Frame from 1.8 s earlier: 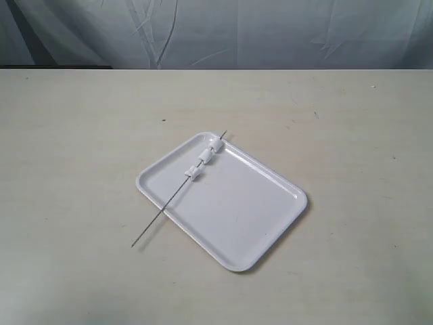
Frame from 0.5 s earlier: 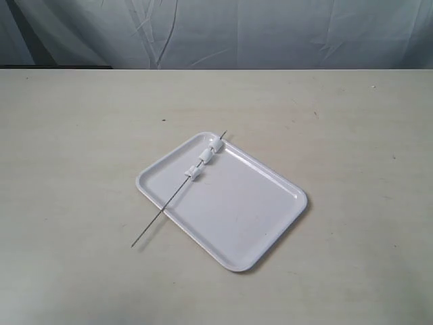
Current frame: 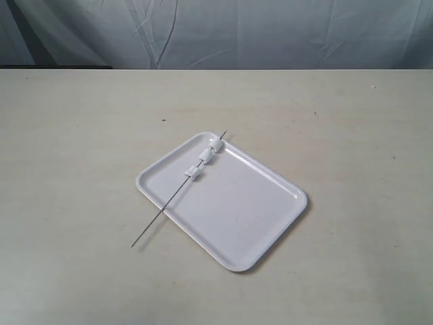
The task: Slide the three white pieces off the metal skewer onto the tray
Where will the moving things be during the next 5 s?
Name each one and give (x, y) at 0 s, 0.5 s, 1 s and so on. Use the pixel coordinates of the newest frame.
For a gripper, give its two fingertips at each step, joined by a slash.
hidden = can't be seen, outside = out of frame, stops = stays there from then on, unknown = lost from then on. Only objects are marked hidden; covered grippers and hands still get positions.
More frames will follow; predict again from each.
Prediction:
robot's left gripper: outside outside outside (93, 145)/(95, 145) (120, 194)/(127, 198) (144, 187)/(151, 190) (135, 179)/(142, 183) (119, 218)/(126, 223) (135, 205)/(147, 215) (144, 215)/(155, 226) (146, 224)/(157, 234)
robot's right gripper: outside outside outside (399, 39)/(399, 39) (325, 116)/(325, 116) (322, 112)/(322, 112) stops

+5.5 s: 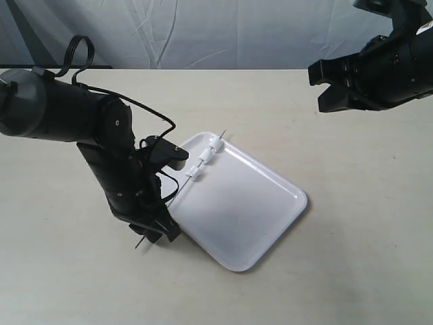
thin metal skewer: (181, 189) (180, 188) (186, 194) (156, 211) (144, 217) (149, 209) (152, 201) (149, 209) (146, 202) (151, 202) (154, 203)
white marshmallow piece: (216, 144) (216, 144) (231, 154) (207, 162) (196, 148) (196, 136) (196, 124) (192, 129) (187, 117) (192, 115) (196, 115)
white marshmallow piece: (206, 156) (206, 156) (219, 165) (194, 174) (182, 165) (184, 155) (184, 145) (181, 150) (177, 139) (182, 138) (185, 138)
white marshmallow piece: (194, 173) (194, 173) (202, 180) (175, 192) (163, 191) (166, 182) (167, 173) (165, 179) (161, 171) (167, 171) (170, 171)
robot's left gripper: (146, 229)/(157, 238) (148, 228)/(154, 233) (147, 232)/(148, 233) (115, 253)/(116, 254) (108, 276)/(110, 276) (120, 270)/(122, 271) (124, 266)/(125, 267) (120, 273)/(121, 274) (122, 272)/(123, 273) (130, 273)/(132, 273) (131, 275)/(132, 276)
robot's right gripper: (321, 104)/(321, 104) (322, 100)/(322, 100) (318, 109)/(318, 109) (300, 164)/(300, 164) (223, 166)/(223, 166) (203, 152)/(203, 152) (197, 139)/(197, 139) (189, 122)/(205, 129) (184, 112)/(201, 121) (184, 113)/(201, 121) (188, 115)/(197, 119)

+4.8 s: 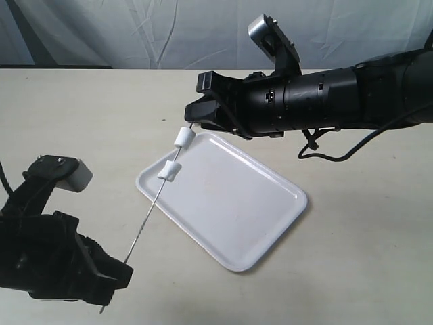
thin metal skewer: (154, 202) (154, 203) (148, 202) (145, 191) (141, 202) (143, 213) (149, 212) (155, 211) (157, 211) stops
white marshmallow piece: (196, 114) (196, 116) (188, 112) (182, 85) (197, 62) (206, 87) (203, 139) (199, 191) (198, 202) stops
white marshmallow piece: (185, 137) (185, 139) (177, 137) (168, 125) (165, 139) (169, 151) (174, 151) (180, 150) (181, 150) (183, 150) (185, 148)
white marshmallow piece: (170, 171) (170, 172) (163, 171) (156, 160) (152, 174) (155, 185) (161, 183) (167, 182) stops
robot's left gripper: (131, 274)/(132, 275) (130, 276)/(131, 276) (125, 283)/(127, 283) (127, 279)/(128, 279) (121, 307)/(122, 308) (103, 303)/(105, 304) (127, 277)/(128, 277) (137, 283)/(138, 283) (137, 285)/(138, 285) (143, 284)/(145, 285) (145, 279)/(146, 279)
robot's right gripper: (184, 113)/(201, 121) (190, 115)/(196, 118) (186, 107)/(191, 110) (179, 75)/(184, 78) (203, 34)/(208, 37) (206, 161)/(221, 165) (173, 169)/(186, 172) (169, 163)/(182, 166) (171, 161)/(191, 165) (168, 148)/(188, 154) (173, 149)/(184, 153)

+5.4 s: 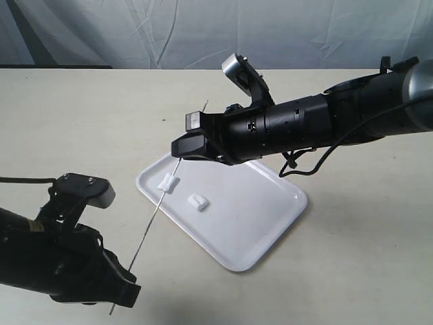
thin metal skewer: (158, 207) (151, 208) (146, 211) (141, 211) (134, 216) (132, 236) (144, 212) (155, 197) (164, 192) (168, 189) (171, 190)
white marshmallow piece: (186, 146) (182, 137) (179, 133) (175, 121) (170, 102) hidden hidden (204, 197) stops
white marshmallow piece: (168, 183) (160, 186) (154, 188) (149, 188) (141, 194) (139, 213) (151, 189) (161, 173) (168, 168) (172, 165) (175, 166)
robot's left gripper: (131, 282)/(133, 283) (124, 289)/(126, 290) (122, 289)/(123, 289) (115, 297)/(117, 297) (111, 320)/(112, 321) (114, 320)/(115, 321) (131, 305)/(132, 306) (137, 273)/(138, 273) (158, 271)/(159, 272) (159, 267)/(160, 268) (163, 268)/(164, 268)
robot's right gripper: (173, 149)/(183, 153) (173, 149)/(184, 153) (171, 130)/(177, 132) (167, 124)/(174, 126) (178, 70)/(185, 74) (199, 131)/(206, 132) (208, 188)/(225, 190) (168, 187)/(182, 189) (162, 168)/(175, 172) (165, 165)/(178, 169) (168, 165)/(176, 168)

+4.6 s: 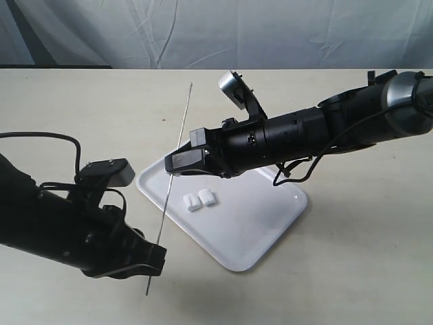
thin metal skewer: (169, 189) (172, 191) (167, 203) (163, 223) (172, 209) (180, 196) (177, 203) (167, 209) stops
white marshmallow piece: (173, 165) (176, 166) (179, 167) (199, 145) (204, 175) (209, 204) (211, 214) stops
robot's left gripper: (162, 267)/(163, 267) (163, 268)/(164, 268) (152, 285)/(154, 285) outside outside (138, 261)/(139, 261) (139, 253)/(141, 254) (135, 242)/(149, 251) (96, 222)/(109, 234) (54, 181)/(71, 196) outside
robot's right gripper: (165, 165)/(179, 169) (169, 166)/(176, 168) (170, 165)/(176, 167) (191, 136)/(197, 139) (210, 136)/(217, 138) (220, 192)/(238, 194) (240, 160)/(258, 153) (240, 156)/(264, 147) (244, 168)/(266, 158) (269, 169)/(292, 151) (421, 177)/outside

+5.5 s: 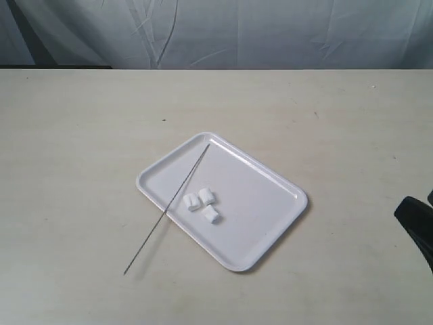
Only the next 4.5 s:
robot's left gripper: outside (3, 203)/(22, 217) outside outside outside outside stops
robot's right gripper: (402, 206)/(432, 189) (398, 212)/(431, 197) (383, 231)/(414, 212) (392, 225)/(427, 206) outside outside outside outside outside outside

